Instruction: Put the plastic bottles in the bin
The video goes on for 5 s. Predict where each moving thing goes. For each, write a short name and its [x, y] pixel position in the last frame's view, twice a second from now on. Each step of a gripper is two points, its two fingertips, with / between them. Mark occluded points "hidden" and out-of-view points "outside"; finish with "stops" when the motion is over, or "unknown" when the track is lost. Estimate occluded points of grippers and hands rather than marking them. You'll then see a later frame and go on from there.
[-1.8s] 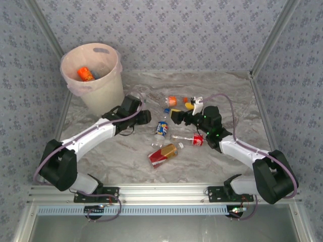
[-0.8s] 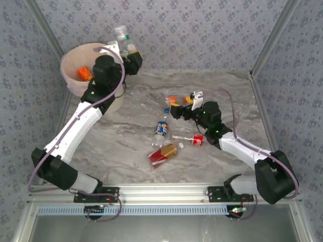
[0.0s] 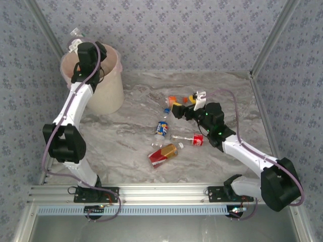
clear water bottle with green band: [85, 45] [86, 53] [91, 62] [96, 71] hidden hidden [98, 74] stops
cola bottle with red cap: [193, 140] [193, 140] [193, 140] [193, 140] [193, 140] [193, 140] [193, 138] [192, 132] [191, 129] [192, 121] [189, 108]
robot's left gripper: [91, 53]/[97, 46] [91, 58]/[96, 49] [89, 61]/[98, 46] [92, 56]/[102, 42] [108, 55]/[122, 46] [129, 69]/[143, 66] [130, 74]/[145, 73] [130, 76]/[144, 74] [130, 76]/[144, 75] [130, 78]/[145, 76] [138, 81]/[152, 81]
robot's right gripper: [174, 103]/[189, 98] [174, 104]/[189, 98] [174, 104]/[190, 99] [175, 104]/[191, 99] [187, 109]/[204, 111] [198, 118]/[211, 130] [198, 125]/[205, 142] [197, 127]/[202, 143] [192, 121]/[201, 133] [193, 119]/[200, 127] [191, 97]/[198, 104]

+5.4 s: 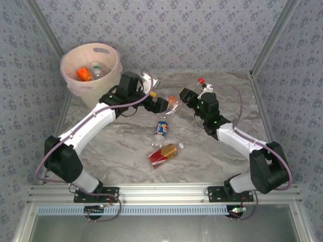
cola bottle with red cap: [184, 97] [178, 93] [175, 90] [166, 83] [143, 57] [95, 35] [98, 48] hidden hidden [96, 61] [96, 61]
robot's left gripper: [156, 96]/[168, 103] [166, 101]/[176, 109] [173, 101]/[177, 106] [166, 101]/[171, 104] [139, 70]/[148, 73] [95, 47]/[106, 47] [93, 54]/[107, 51] [94, 60]/[110, 54] [98, 61]/[114, 54] [124, 69]/[143, 67] [145, 99]/[162, 101]
robot's right gripper: [183, 90]/[190, 94] [172, 88]/[179, 91] [174, 86]/[183, 90] [178, 87]/[186, 88] [185, 88]/[194, 90] [186, 88]/[196, 90] [186, 89]/[196, 91] [187, 90]/[197, 93] [192, 92]/[204, 97] [198, 97]/[211, 105] [201, 100]/[214, 108]

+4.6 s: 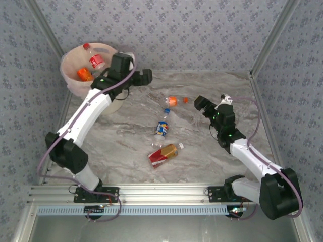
Pepsi bottle with blue cap: [161, 129] [161, 129] [161, 129] [160, 129] [159, 128] [152, 125] [143, 111] [135, 97] [118, 70] [95, 42] [73, 44]
robot's left gripper: [130, 75]/[148, 74] [147, 105]/[164, 107] [150, 121]/[166, 124] [155, 127]/[169, 130] [156, 126]/[165, 128] [150, 124]/[157, 125] [144, 114]/[151, 114] [132, 95]/[140, 95] [120, 67]/[128, 67] [87, 37]/[98, 36] [70, 44]/[80, 41]
robot's right gripper: [199, 97]/[212, 105] [201, 100]/[214, 109] [202, 101]/[215, 110] [203, 102]/[215, 111] [202, 102]/[215, 110] [190, 102]/[204, 105] [174, 104]/[189, 102] [158, 107]/[172, 101] [156, 108]/[170, 101] [160, 107]/[174, 100] [161, 107]/[175, 100]

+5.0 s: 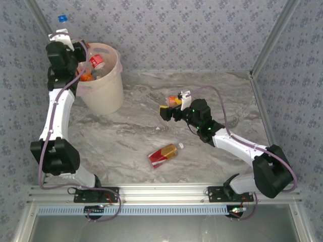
Pepsi bottle with blue cap: [73, 44] [86, 71] [87, 71] hidden [87, 71] stops
clear bottle with orange label and cap: [174, 101] [174, 101] [174, 101] [174, 101] [174, 101] [174, 101] [174, 101] [171, 100] [164, 100] [158, 97] [154, 85]
robot's left gripper: [70, 43]/[80, 41] [72, 63]/[88, 53] [76, 58]/[92, 49] [105, 59]/[122, 54] [147, 76]/[162, 83] [165, 87]/[174, 100] [168, 94]/[174, 107] [168, 98]/[172, 107] [163, 101]/[167, 107] [153, 99]/[159, 104] [150, 89]/[158, 93]
robot's right gripper: [161, 106]/[175, 100] [161, 107]/[175, 101] [161, 107]/[176, 101] [173, 104]/[189, 102] [184, 103]/[200, 105] [196, 103]/[212, 107] [200, 107]/[217, 111] [202, 108]/[220, 113] [200, 108]/[217, 113] [186, 106]/[202, 106] [177, 101]/[192, 98]

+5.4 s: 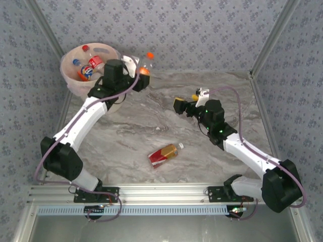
clear bottle with orange label and cap: [144, 70] [109, 43] [102, 45] [106, 55] [111, 60] hidden hidden hidden [112, 60] stops
robot's left gripper: [139, 74]/[148, 76] [106, 51]/[116, 49] [99, 54]/[108, 49] [94, 51]/[110, 41] [105, 56]/[120, 47] [106, 56]/[121, 48] [121, 63]/[139, 61] [145, 98]/[162, 103] [163, 137]/[175, 152] [158, 148]/[168, 163] [156, 152]/[163, 164]
robot's right gripper: [176, 99]/[192, 96] [176, 98]/[192, 97] [176, 99]/[192, 97] [176, 99]/[192, 98] [176, 99]/[192, 98] [176, 100]/[193, 98] [179, 101]/[196, 100] [185, 107]/[201, 108] [189, 108]/[206, 110] [192, 110]/[209, 114] [195, 110]/[212, 114]

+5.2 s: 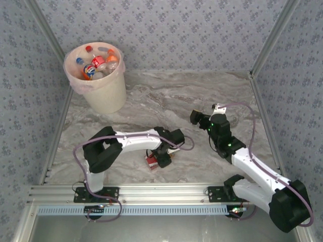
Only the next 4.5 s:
red and gold bottle: [161, 156] [157, 146] [149, 127] [143, 107] [131, 86] [99, 59] [80, 53] [78, 63] [79, 66] [82, 69]
robot's left gripper: [157, 154]/[162, 163] [153, 146]/[160, 153] [146, 128]/[156, 131] [144, 116]/[154, 117] [131, 85]/[142, 85] [96, 48]/[109, 46] [69, 54]/[81, 50] [66, 59]/[84, 52] [71, 59]/[89, 51] [73, 64]/[90, 56]
robot's right gripper: [195, 111]/[212, 115] [195, 110]/[211, 113] [189, 109]/[205, 108] [176, 112]/[191, 107] [161, 102]/[176, 95] [163, 102]/[179, 96] [166, 103]/[182, 97] [167, 104]/[183, 98] stops

